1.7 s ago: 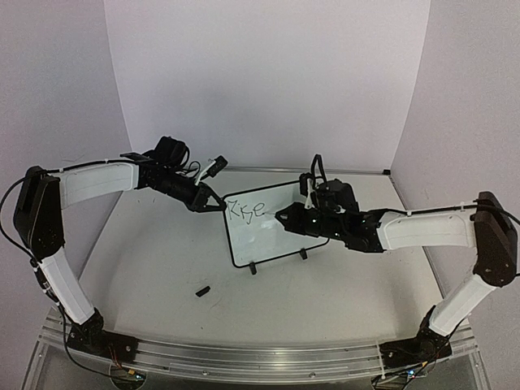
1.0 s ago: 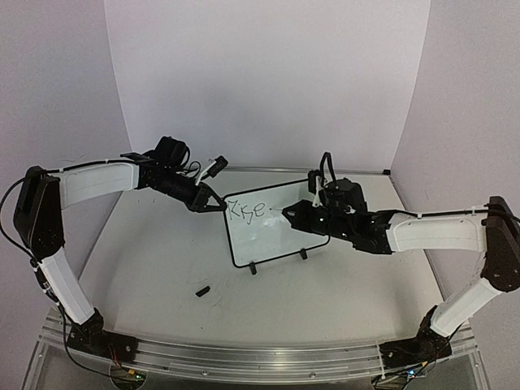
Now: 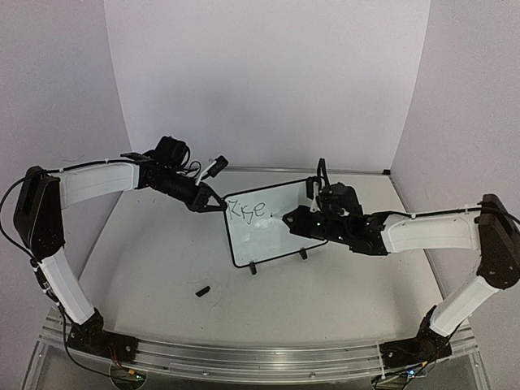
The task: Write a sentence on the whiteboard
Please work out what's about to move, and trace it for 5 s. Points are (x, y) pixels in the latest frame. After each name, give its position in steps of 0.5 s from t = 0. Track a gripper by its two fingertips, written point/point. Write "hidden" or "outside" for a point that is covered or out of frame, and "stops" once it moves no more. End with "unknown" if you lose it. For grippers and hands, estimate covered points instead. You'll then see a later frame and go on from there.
white marker pen: (282, 218) (282, 211) (285, 204) (289, 199) (290, 205) (291, 209) (291, 210) (291, 204) (292, 199) (294, 201) (296, 203)
right gripper: (283, 216)/(282, 219) (284, 209)/(283, 213) (288, 202)/(287, 206) (290, 198)/(289, 202) (291, 203)/(291, 207) (293, 208)/(292, 211) (293, 208)/(292, 211) (292, 203)/(292, 206) (294, 198)/(293, 201) (296, 200)/(295, 203) (297, 202)/(297, 206)

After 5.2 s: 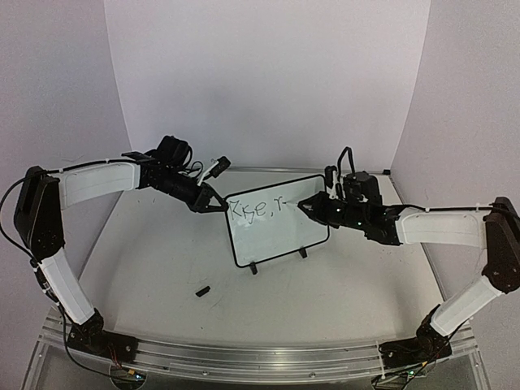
white marker pen: (297, 204) (298, 202) (295, 204) (300, 201) (304, 200) (305, 202) (304, 205) (303, 209) (305, 206) (305, 201) (307, 206)
right gripper: (298, 203)/(297, 206) (300, 201)/(299, 204) (296, 203)/(295, 206) (302, 200)/(301, 203) (306, 199)/(305, 202) (307, 201)/(306, 205) (305, 205)/(305, 208) (304, 208)/(304, 211) (307, 205)/(306, 208) (307, 200)/(306, 203) (309, 206)/(308, 209)

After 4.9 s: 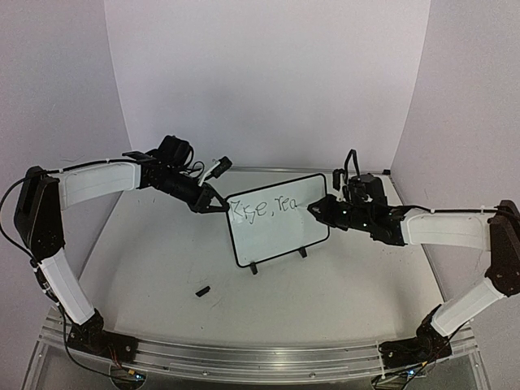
white marker pen: (306, 207) (310, 204) (312, 202) (310, 202) (308, 202) (311, 204) (312, 195) (313, 188) (314, 199) (314, 200) (314, 194)
right gripper: (308, 206)/(307, 210) (312, 203)/(311, 206) (313, 201)/(312, 205) (312, 201)/(311, 204) (310, 202)/(309, 205) (312, 203)/(312, 206) (314, 193)/(313, 197) (314, 187)/(314, 190) (316, 198)/(315, 201) (316, 199)/(315, 202) (315, 193)/(314, 196)

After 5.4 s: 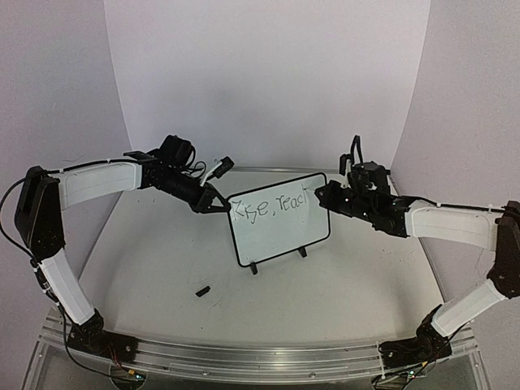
white marker pen: (314, 191) (317, 195) (320, 202) (322, 205) (302, 218) (276, 229) (258, 233) (257, 242) (257, 251) (258, 250) (261, 247)
right gripper: (315, 190)/(314, 193) (319, 194)/(318, 197) (320, 200)/(320, 204) (323, 204)/(322, 207) (304, 216)/(303, 220) (277, 227)/(277, 231) (260, 232)/(259, 236) (258, 240)/(258, 244) (259, 250)/(259, 253) (260, 248)/(260, 251) (262, 245)/(262, 249)

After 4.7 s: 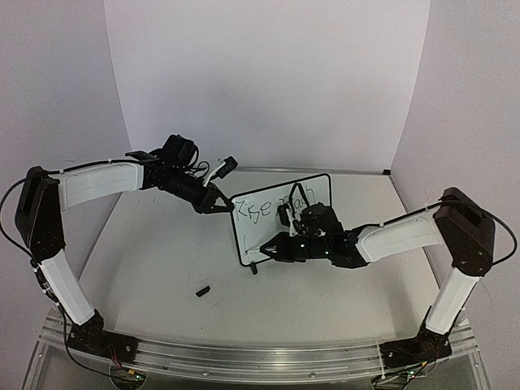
white marker pen: (258, 249) (263, 245) (267, 247) (269, 248) (271, 237) (272, 243) (273, 246) (271, 236) (269, 236) (268, 236) (274, 234)
right gripper: (260, 248)/(260, 251) (264, 243)/(264, 247) (268, 246)/(268, 249) (271, 246)/(270, 249) (273, 236)/(272, 240) (273, 242)/(273, 245) (274, 245)/(273, 248) (272, 234)/(271, 238) (271, 234)/(270, 238) (270, 234)/(269, 238) (276, 232)/(275, 236)

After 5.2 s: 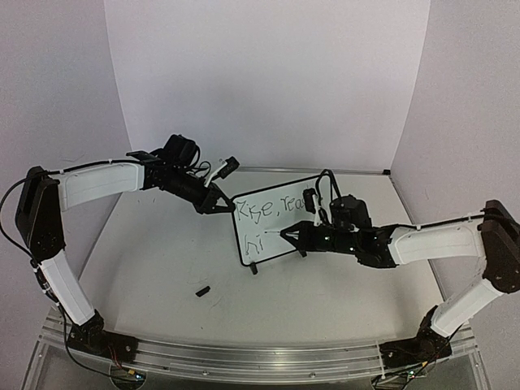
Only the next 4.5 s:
white marker pen: (279, 232) (282, 238) (282, 239) (281, 242) (282, 242) (283, 238) (284, 243) (285, 251) (285, 248) (286, 234)
right gripper: (280, 231)/(279, 235) (283, 236)/(282, 240) (284, 238)/(283, 241) (283, 240)/(282, 244) (284, 240)/(283, 244) (285, 236)/(284, 239) (286, 241)/(285, 244) (286, 249)/(286, 253) (286, 246)/(286, 250) (287, 233)/(287, 236)

